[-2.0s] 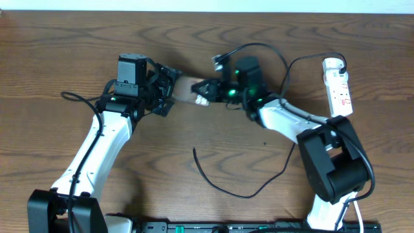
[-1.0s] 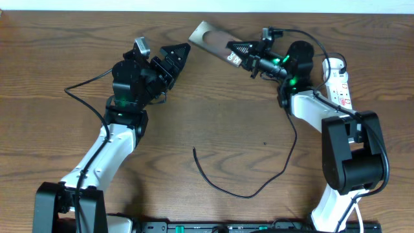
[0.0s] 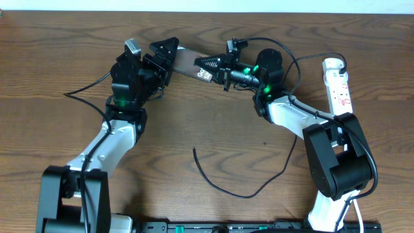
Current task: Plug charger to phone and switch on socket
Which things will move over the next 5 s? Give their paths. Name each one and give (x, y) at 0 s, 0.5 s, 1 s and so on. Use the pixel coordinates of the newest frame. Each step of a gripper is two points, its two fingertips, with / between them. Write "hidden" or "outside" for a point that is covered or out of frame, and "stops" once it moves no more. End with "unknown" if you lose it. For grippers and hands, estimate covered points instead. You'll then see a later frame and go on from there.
Galaxy smartphone: (188, 63) (188, 62) (188, 62) (188, 61) (181, 60) (160, 63) (134, 72) (114, 78) (95, 82) stops
robot's left gripper: (172, 57)/(176, 39) (169, 51)/(170, 34) (170, 48)/(171, 41) (170, 47)/(170, 46) (169, 46)/(169, 46) (123, 44)/(123, 43) (111, 57)/(110, 56) (96, 61)/(95, 60) (75, 67)/(75, 67) stops
robot's right gripper: (196, 63)/(196, 63) (196, 62)/(196, 62) (196, 62)/(196, 62) (196, 61)/(196, 61) (196, 49)/(196, 70) (208, 49)/(212, 63) (201, 87)/(224, 94) (189, 139)/(217, 128) (187, 160)/(211, 148) (192, 163)/(208, 155) (195, 161)/(211, 154)

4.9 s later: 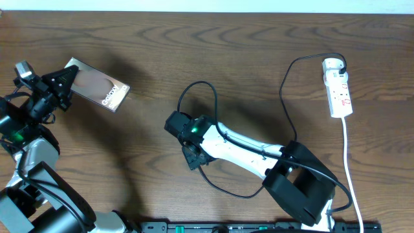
black charging cable: (289, 155) (291, 154) (292, 153) (293, 153) (291, 153) (291, 154) (296, 148) (298, 144) (298, 143) (298, 142) (296, 150)
robot's right gripper: (195, 161)/(211, 154) (201, 159)/(216, 153) (201, 155)/(210, 152) (206, 153)/(206, 153) (198, 167)/(198, 167) (191, 168)/(191, 168) (205, 148)/(205, 148) (220, 135)/(228, 131) (217, 134)/(228, 129) (225, 127)/(225, 127) (196, 156)/(196, 156)

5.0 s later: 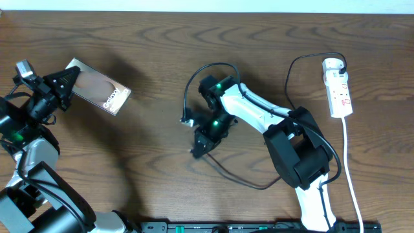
Galaxy smartphone: (98, 86) (101, 91) (122, 92) (122, 91) (122, 90) (123, 90) stops
black charging cable: (296, 150) (290, 155) (270, 143) (268, 142) stops
robot's left gripper: (78, 69)/(78, 69) (84, 72)/(83, 71) (108, 71)/(108, 70) (108, 70)/(108, 70) (108, 69)/(108, 69) (112, 69)/(112, 68) stops
robot's right gripper: (196, 156)/(196, 156) (176, 152)/(176, 152) (158, 128)/(158, 128) (156, 125)/(156, 125) (156, 124)/(156, 124) (153, 126)/(153, 126) (153, 126)/(153, 126) (154, 125)/(154, 125) (154, 124)/(154, 124) (155, 123)/(155, 123) (154, 119)/(154, 119)

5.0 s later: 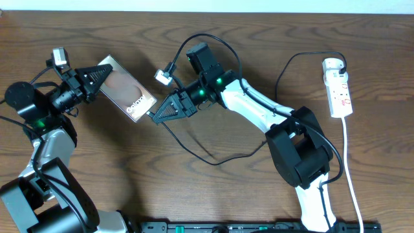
Galaxy smartphone: (125, 88) (125, 86) (125, 84) (125, 83) (124, 86) (123, 88) (128, 104) (131, 124) (135, 139) (137, 142) (144, 138)
black charging cable: (267, 140) (267, 139) (267, 138) (267, 137) (267, 137) (267, 137) (268, 140) (271, 145) (275, 149) (277, 151) (279, 150)
robot's left gripper: (111, 68)/(111, 67) (110, 66)/(110, 66) (111, 63)/(111, 63) (111, 63)/(110, 62) (118, 66)/(118, 66) (108, 67)/(108, 67) (111, 80)/(111, 80) (119, 116)/(120, 115) (121, 132)/(122, 131) (122, 134)/(123, 132) (122, 138)/(124, 130)
robot's right gripper: (154, 119)/(154, 119) (153, 117)/(153, 117) (152, 115)/(152, 115) (153, 113)/(153, 113) (153, 111)/(153, 106) (164, 93)/(168, 89) (210, 90)/(233, 94) (221, 88)/(246, 90) stops

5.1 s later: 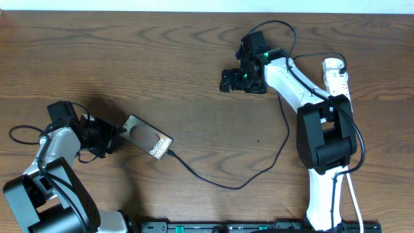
robot's left gripper: (121, 138)/(125, 129) (110, 118)/(120, 100) (123, 85)/(140, 80) (138, 86)/(160, 82) (136, 88)/(159, 84) (135, 90)/(158, 85) (136, 92)/(158, 87) stops
robot's right gripper: (221, 88)/(247, 90) (222, 87)/(247, 89) (244, 54)/(276, 54) (372, 38)/(410, 50) (334, 70)/(361, 75) (323, 74)/(348, 80) (320, 74)/(346, 81) (317, 79)/(342, 87) (321, 80)/(348, 86) stops

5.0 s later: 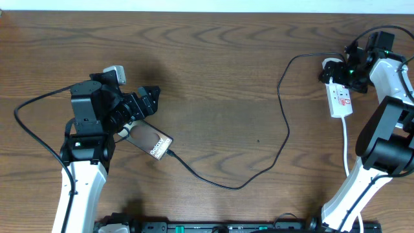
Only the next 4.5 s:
robot's right gripper: (320, 77)/(345, 85) (319, 77)/(344, 85) (318, 77)/(343, 85) (317, 76)/(342, 84) (316, 77)/(341, 85) (315, 78)/(341, 86) (316, 76)/(342, 85) (355, 45)/(385, 60) (356, 45)/(386, 63) (357, 46)/(387, 63)

